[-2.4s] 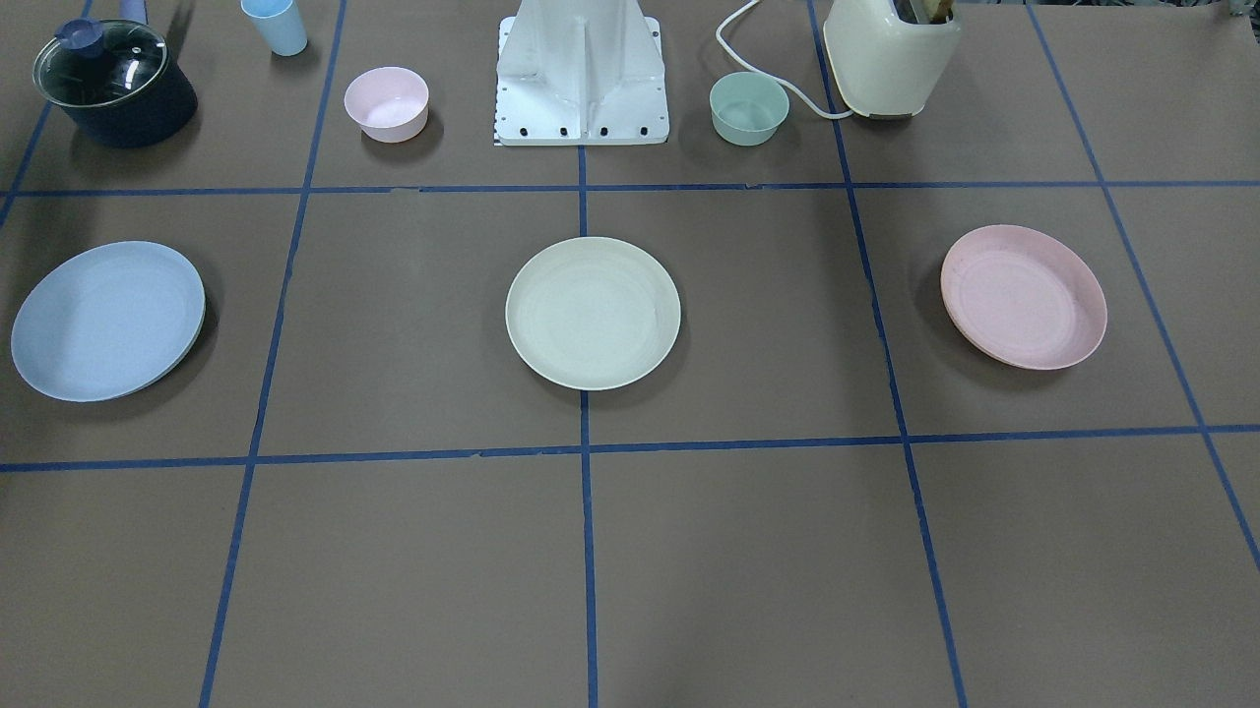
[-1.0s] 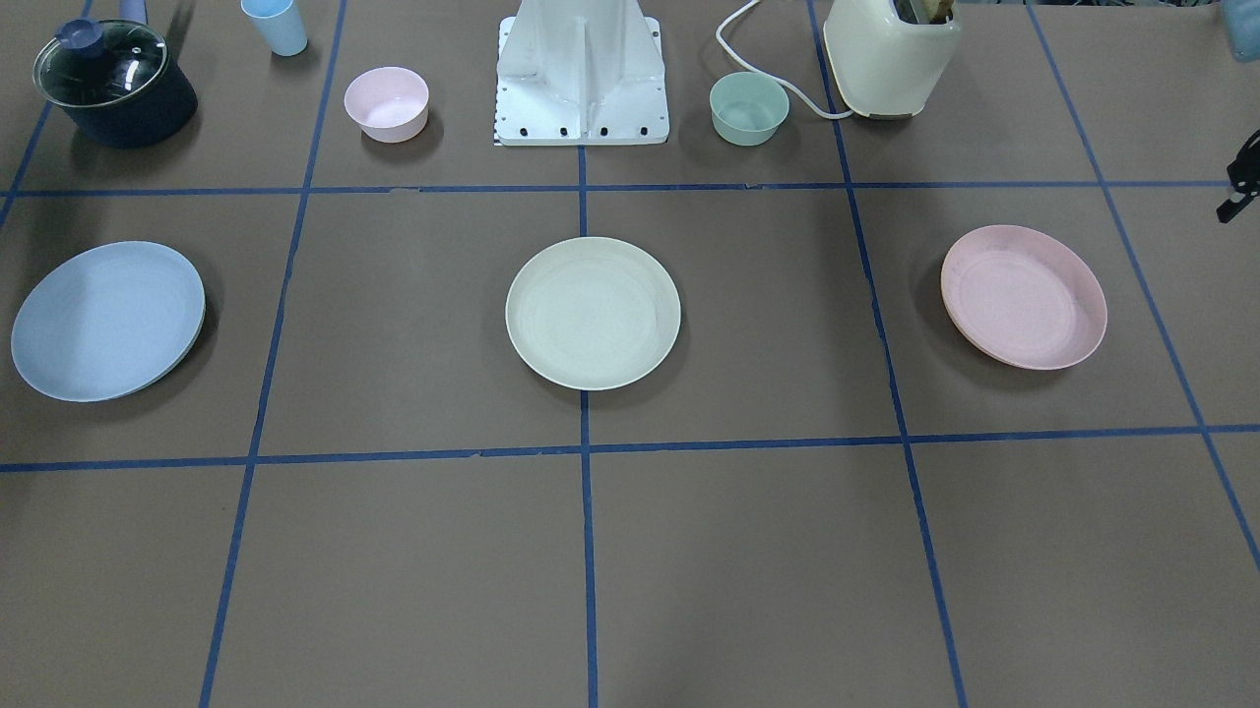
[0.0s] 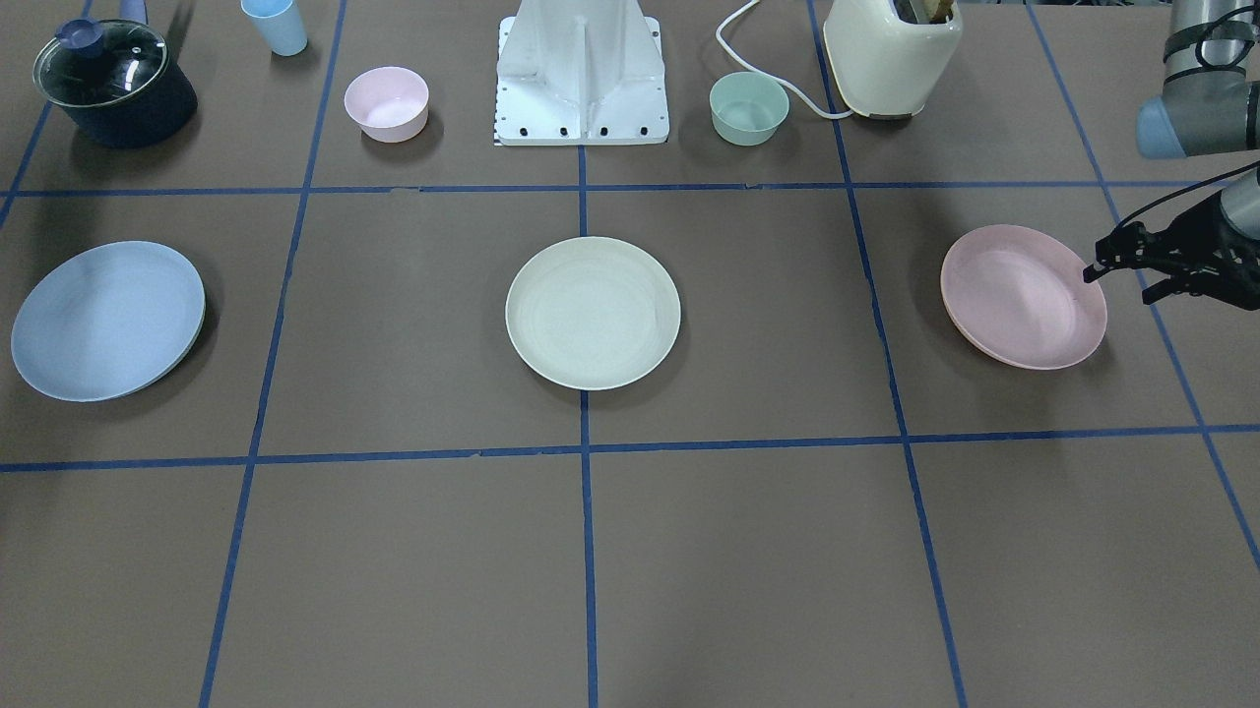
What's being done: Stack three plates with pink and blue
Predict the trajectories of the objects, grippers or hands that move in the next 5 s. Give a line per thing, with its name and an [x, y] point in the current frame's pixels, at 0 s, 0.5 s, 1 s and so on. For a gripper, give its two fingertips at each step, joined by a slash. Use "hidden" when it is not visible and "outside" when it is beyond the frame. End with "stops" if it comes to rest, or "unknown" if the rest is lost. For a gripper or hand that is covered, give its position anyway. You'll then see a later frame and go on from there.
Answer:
pink plate: [1024, 297] [1024, 297] [1005, 295] [939, 289] [872, 283] [773, 283] [629, 291] [586, 292] [586, 295] [588, 302] [590, 309]
robot's left gripper: [1142, 300]/[1087, 279] [1122, 307]/[1075, 289] [1102, 308]/[1075, 298] [1080, 303]/[1077, 302] [1004, 285]/[1001, 284] [822, 276]/[820, 275] [684, 278]/[681, 278] [669, 279]/[666, 279] [672, 279]/[666, 278] [717, 265]/[672, 261] [782, 252]/[735, 238]

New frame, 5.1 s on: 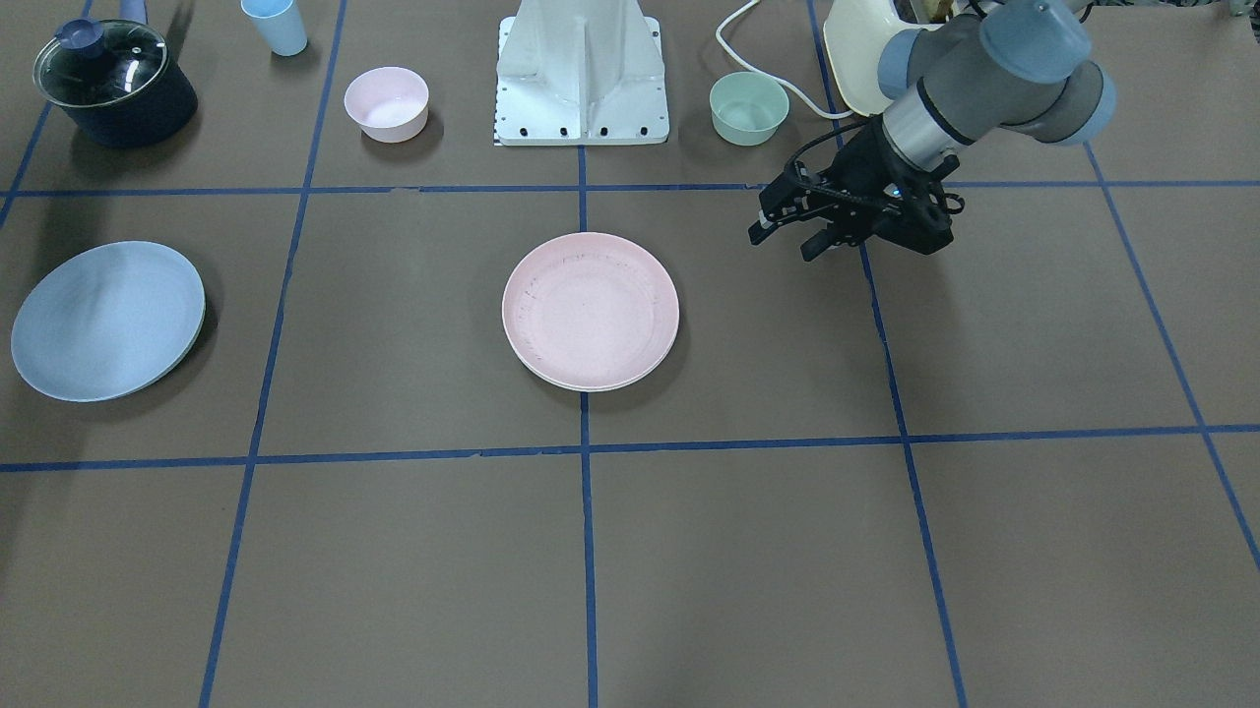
blue plate: [108, 321] [108, 321] [108, 321] [112, 321] [138, 324] [164, 327] [272, 316] [443, 295] [573, 277] [598, 273] [595, 283]
robot's left gripper: [803, 255]/[755, 238] [832, 257]/[784, 239] [834, 257]/[785, 239] [838, 257]/[788, 240] [841, 256]/[792, 239] [842, 254]/[793, 236] [856, 246]/[807, 227] [874, 248]/[825, 228] stops
robot's right gripper: outside [38, 333]/outside [48, 332]/outside [55, 330]/[19, 332] [50, 327]/[47, 327] [75, 312]/[73, 313] [186, 317]/[184, 318] [403, 295]/[401, 295] [502, 256]/[499, 256] [525, 256]/[522, 256] [525, 266]/[522, 266]

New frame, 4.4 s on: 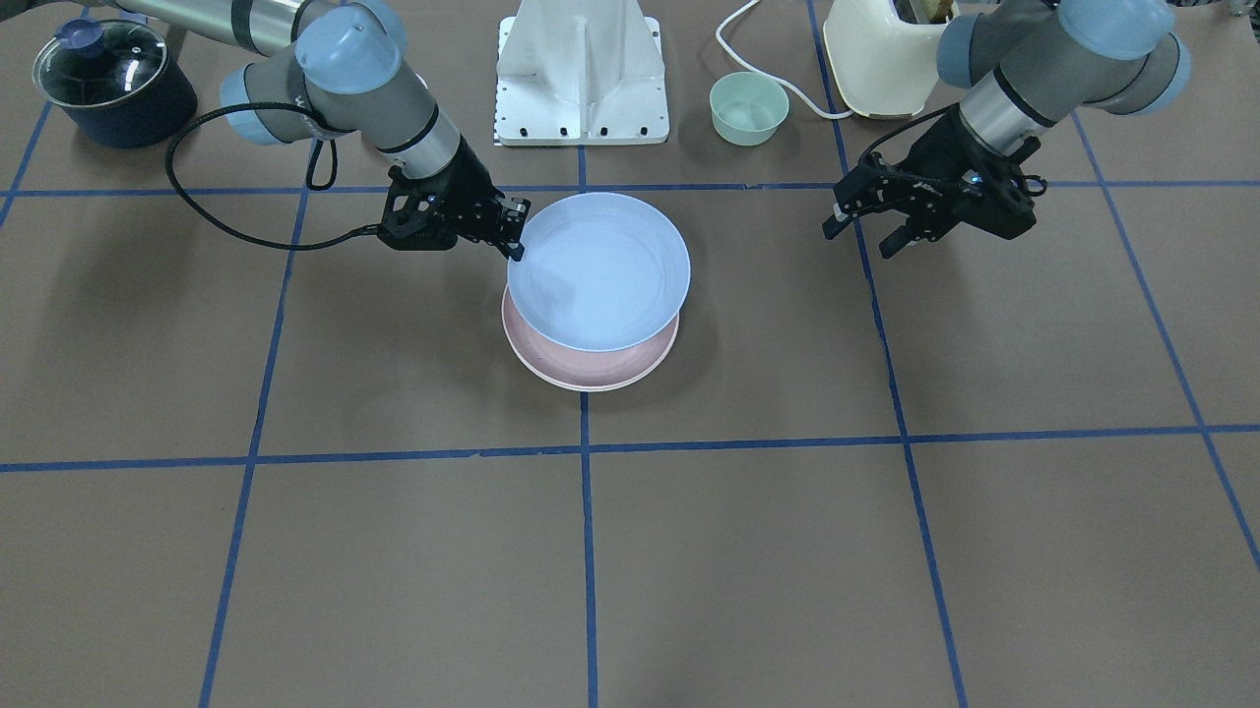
blue plate: [598, 271] [595, 282] [592, 292] [591, 302] stops
robot's left gripper: [880, 253]/[828, 234] [880, 253]/[828, 235] [881, 254]/[828, 235] [882, 254]/[829, 235] [930, 263]/[872, 238] [1085, 296]/[1018, 266] [1216, 331]/[1143, 302] [1237, 330]/[1165, 301] [1258, 327]/[1183, 300] outside/[1191, 299] outside/[1190, 298]
robot's right gripper: [523, 254]/[520, 254] [526, 265]/[523, 265] [519, 269]/[511, 268] [509, 282]/[462, 277] [378, 312]/[319, 304] [141, 332]/[71, 332] outside outside outside outside outside

